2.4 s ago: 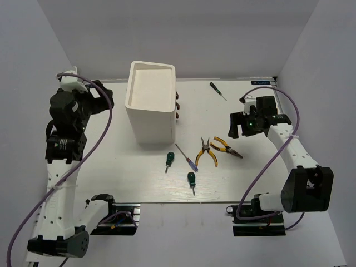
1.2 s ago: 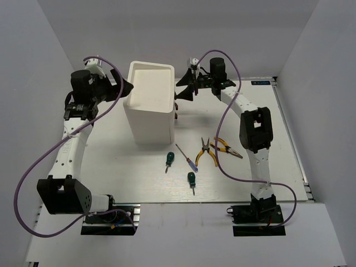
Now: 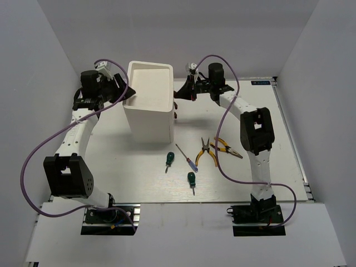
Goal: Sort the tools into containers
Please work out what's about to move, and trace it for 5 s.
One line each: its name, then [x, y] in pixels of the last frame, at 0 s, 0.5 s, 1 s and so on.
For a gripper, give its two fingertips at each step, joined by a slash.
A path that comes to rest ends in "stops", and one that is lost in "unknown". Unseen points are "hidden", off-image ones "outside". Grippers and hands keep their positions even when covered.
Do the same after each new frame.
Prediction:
top white drawer: [152, 94] [158, 94] [164, 95] stops
thin black and green screwdriver: hidden hidden [217, 91] [217, 91] [217, 91] [217, 91] [215, 97] [206, 66] [184, 81] [181, 88] hidden
robot's left gripper: [127, 94]/[135, 92] [127, 94]/[134, 92] [126, 94]/[135, 91] [124, 88]/[137, 85] [102, 81]/[120, 79] [109, 94]/[125, 91] [132, 102]/[134, 102] [153, 122]/[161, 123] [157, 132]/[166, 133] [160, 133]/[170, 135] [166, 136]/[176, 138]
robot's right gripper: [174, 96]/[174, 96] [181, 94]/[181, 94] [191, 98]/[193, 90] [205, 80]/[214, 72] [216, 94]/[224, 89] [217, 95]/[220, 93] [218, 100]/[218, 100] [212, 67]/[212, 67] [180, 86]/[180, 86] [182, 91]/[182, 91] [177, 90]/[180, 93]

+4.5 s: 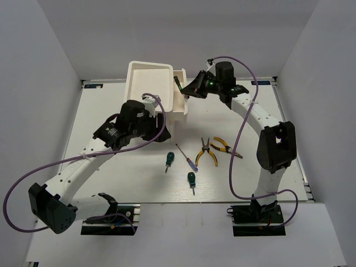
thin black and green screwdriver: [181, 88] hidden hidden hidden hidden [180, 100] stops
blue-handled screwdriver: [187, 159] [187, 159] [187, 159] [187, 159] [187, 159] [192, 157] [209, 146] hidden [180, 95] hidden hidden
robot's left gripper: [160, 133]/[170, 135] [166, 136]/[176, 138] [183, 151]/[188, 153] [183, 161]/[194, 162] [185, 160]/[194, 161] [192, 161]/[192, 161] [205, 157]/[206, 157] [199, 93]/[199, 93] [179, 83]/[179, 83] [176, 76]/[176, 76] [87, 86]/[93, 82]
robot's right gripper: [182, 91]/[182, 91] [177, 90]/[180, 93] [202, 104]/[207, 102] [222, 135]/[223, 135] [225, 137]/[225, 137] [228, 139]/[228, 139] [229, 139]/[229, 139] [235, 137]/[235, 137] [235, 137]/[235, 137] [223, 134]/[223, 134] [202, 93]/[202, 93]

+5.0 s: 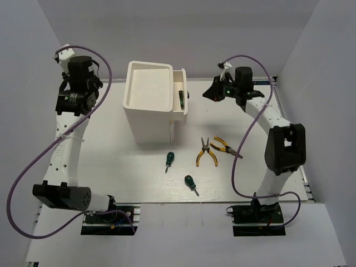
top white drawer: [166, 95] [166, 95] [156, 94] [153, 94] stops
middle white drawer: hidden hidden [154, 105] [154, 105] [154, 105] [154, 105] [154, 105] [154, 105] [154, 105] [162, 105] [167, 106]
robot's left gripper: [86, 84]/[93, 79] [110, 108]/[116, 104] [122, 105]/[127, 102] [123, 105]/[127, 102] [116, 108]/[126, 102] [114, 111]/[126, 104] [112, 113]/[124, 105] [113, 114]/[125, 107] [113, 114]/[125, 107] [110, 114]/[123, 106] [104, 108]/[106, 106]
robot's right gripper: [203, 95]/[203, 95] [187, 92]/[187, 92] [178, 95]/[178, 95] [173, 96]/[173, 96] [174, 98]/[177, 97] [180, 108]/[185, 101] [177, 110]/[179, 102] [175, 109]/[176, 101] [174, 106]/[174, 106] [183, 106]/[183, 106] [190, 112]/[193, 104]

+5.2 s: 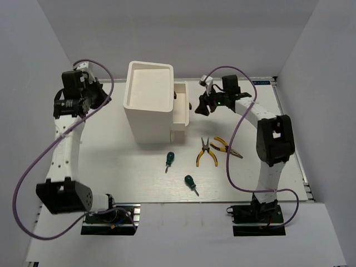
stubby green screwdriver: [169, 161] [169, 161] [169, 161] [169, 161] [176, 157] [194, 119] hidden hidden hidden [172, 112] [172, 112]
robot's left gripper: [111, 99]/[111, 99] [151, 143]/[160, 145] [161, 155]/[173, 160] [164, 156]/[176, 161] [170, 157]/[176, 160] [193, 111]/[200, 114] [187, 106]/[194, 109] [180, 103]/[187, 105] [181, 99]/[188, 102] [131, 90]/[150, 89] [103, 132]/[121, 126]
robot's right gripper: [195, 111]/[199, 105] [206, 142]/[208, 138] [206, 157]/[209, 152] [206, 159]/[210, 154] [207, 158]/[210, 154] [215, 162]/[215, 162] [217, 161]/[217, 161] [218, 162]/[218, 162] [214, 168]/[218, 162] [195, 183]/[198, 175] [188, 188]/[195, 179]

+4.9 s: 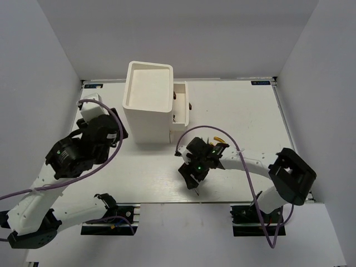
middle white drawer: [169, 106] [169, 106] [169, 106] [169, 106] [169, 106] [169, 106] [167, 105] [160, 105] [156, 105] stops
stubby green screwdriver: [191, 184] [192, 171] [193, 129] [185, 104] [179, 108] [177, 109] [175, 110] hidden hidden hidden hidden
robot's left gripper: [103, 129]/[121, 123] [106, 137]/[123, 132] [112, 162]/[125, 154] [121, 160]/[134, 152] [121, 152]/[136, 144] [113, 87]/[114, 86] [103, 104]/[114, 97] [119, 105]/[128, 100] [118, 110]/[128, 104] [117, 114]/[129, 108] [116, 117]/[128, 110]
robot's right gripper: [188, 188]/[195, 179] [187, 181]/[191, 176] [189, 125]/[195, 120] [178, 91]/[185, 90] [177, 94]/[187, 93] [197, 90]/[197, 90] [197, 110]/[197, 110] [177, 107]/[177, 107] [176, 109]/[178, 108] [177, 126]/[182, 120] [177, 119]/[180, 111]

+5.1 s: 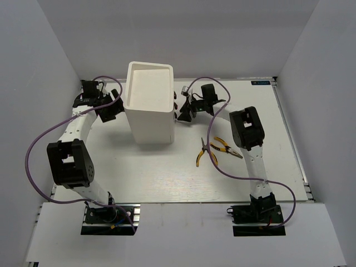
bottom white drawer: [156, 116] [156, 116] [156, 116] [156, 116] [156, 116] [156, 116] [156, 116] [165, 117] [173, 119] stops
robot's left gripper: [116, 117]/[128, 110] [116, 119]/[128, 111] [116, 119]/[128, 111] [117, 118]/[128, 111] [117, 119]/[128, 111] [117, 119]/[128, 112] [117, 120]/[128, 112] [113, 120]/[125, 112] [104, 117]/[116, 109] [162, 93]/[164, 94] [192, 135]/[202, 140]
robot's right gripper: [177, 119]/[180, 111] [177, 121]/[178, 113] [176, 122]/[177, 114] [174, 117]/[176, 109] [173, 114]/[174, 109] [173, 116]/[174, 111] [173, 114]/[173, 114] [184, 117]/[184, 117] [193, 120]/[197, 110] [218, 113]/[220, 112] [217, 144]/[225, 138]

